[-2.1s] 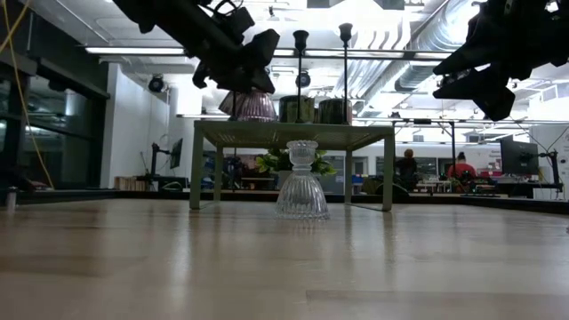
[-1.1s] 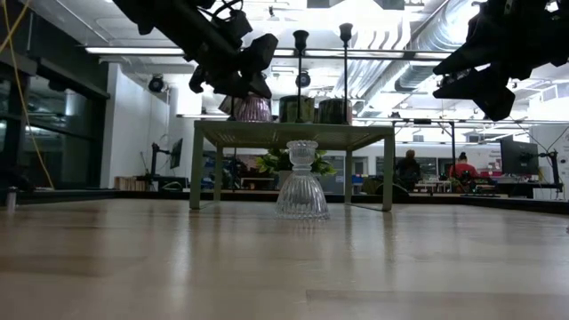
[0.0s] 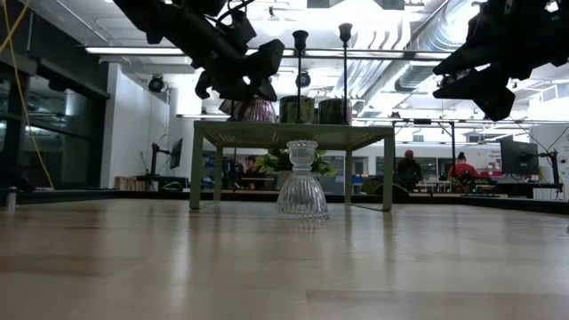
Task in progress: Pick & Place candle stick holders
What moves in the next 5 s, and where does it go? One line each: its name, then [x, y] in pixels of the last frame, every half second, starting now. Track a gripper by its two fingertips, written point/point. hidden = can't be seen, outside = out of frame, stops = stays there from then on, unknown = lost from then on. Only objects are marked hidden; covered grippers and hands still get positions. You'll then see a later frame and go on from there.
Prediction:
clear ribbed glass candle holder: [302, 180] [302, 180] [302, 180] [302, 180] [302, 180] [302, 180] [302, 180] [302, 180] [302, 180] [304, 179] [320, 158]
robot's left gripper: [263, 106]/[274, 103] [262, 106]/[279, 103] [255, 91]/[278, 90] [247, 65]/[270, 59] [249, 94]/[271, 84] [276, 114]/[301, 108] [263, 148]/[290, 144] [289, 162]/[320, 158] [302, 168]/[333, 162] [310, 169]/[325, 166] [322, 154]/[336, 152]

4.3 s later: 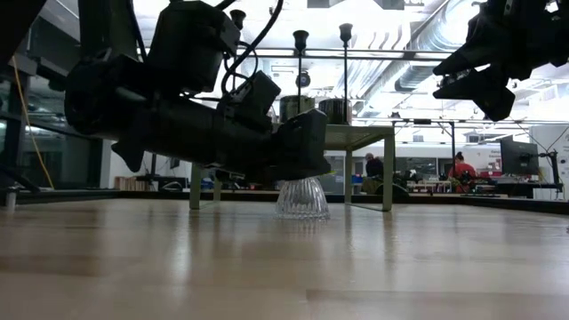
clear ribbed glass candle holder: [302, 180] [310, 171] [330, 134] [327, 87] [316, 76] [315, 84] [315, 94] [315, 97] [316, 98] [317, 95] [318, 93]
robot's left gripper: [306, 169]/[327, 166] [311, 168]/[324, 166] [347, 99]/[362, 98] [330, 57]/[345, 58] [309, 67]/[323, 68] [311, 74]/[325, 74] [310, 85]/[323, 85] [311, 88]/[324, 88] [312, 89]/[325, 90] [312, 89]/[325, 90] [311, 83]/[325, 84]

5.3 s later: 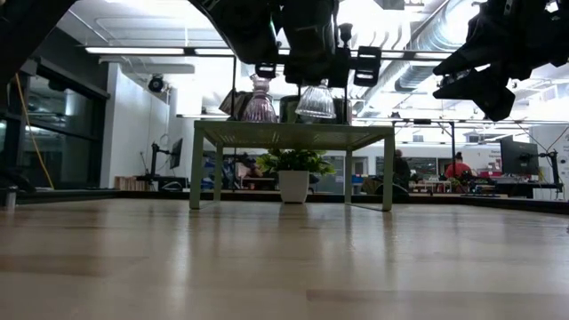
robot's left gripper: [313, 82]/[326, 83] [313, 83]/[326, 84] [315, 83]/[328, 85] [313, 89]/[326, 91] [313, 96]/[327, 97] stops

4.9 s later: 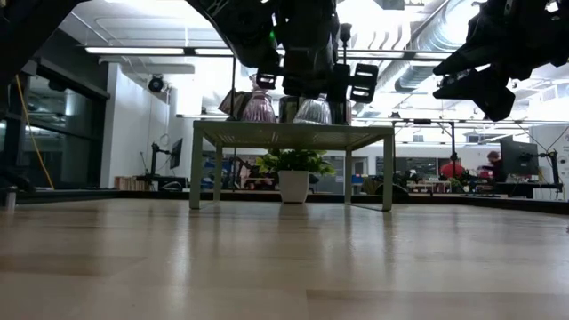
robot's left gripper: [310, 96]/[325, 99] [309, 96]/[324, 99] [310, 96]/[333, 101] [304, 95]/[330, 101] [303, 96]/[328, 103] [305, 93]/[330, 100] [308, 87]/[332, 94] [310, 79]/[334, 87] [313, 69]/[337, 78] [318, 58]/[340, 69] [321, 28]/[345, 38]

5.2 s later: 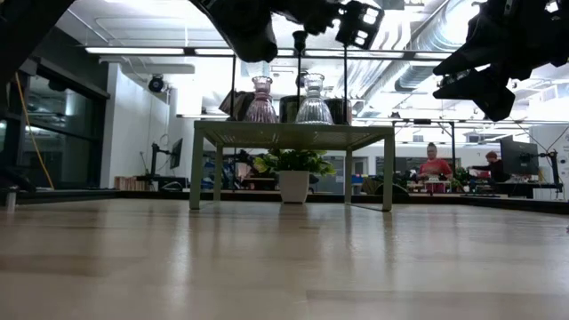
robot's left gripper: [324, 15]/[349, 25] [343, 4]/[353, 8] [338, 51]/[339, 52] [340, 87]/[340, 87] [342, 102]/[342, 102] [326, 115]/[326, 115] [326, 102]/[326, 102] [315, 109]/[315, 109] [308, 112]/[308, 112] [314, 87]/[314, 87] [274, 67]/[274, 67]

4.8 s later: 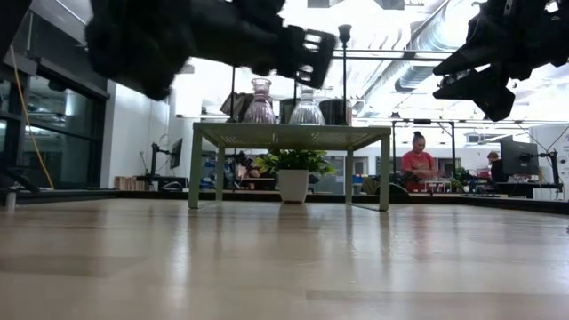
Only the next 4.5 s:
robot's left gripper: [308, 57]/[308, 57] [231, 70]/[231, 70] [199, 50]/[199, 50] [166, 17]/[166, 17] [143, 38]/[143, 38] [132, 48]/[132, 48] [134, 74]/[134, 74] [141, 94]/[141, 94] stops

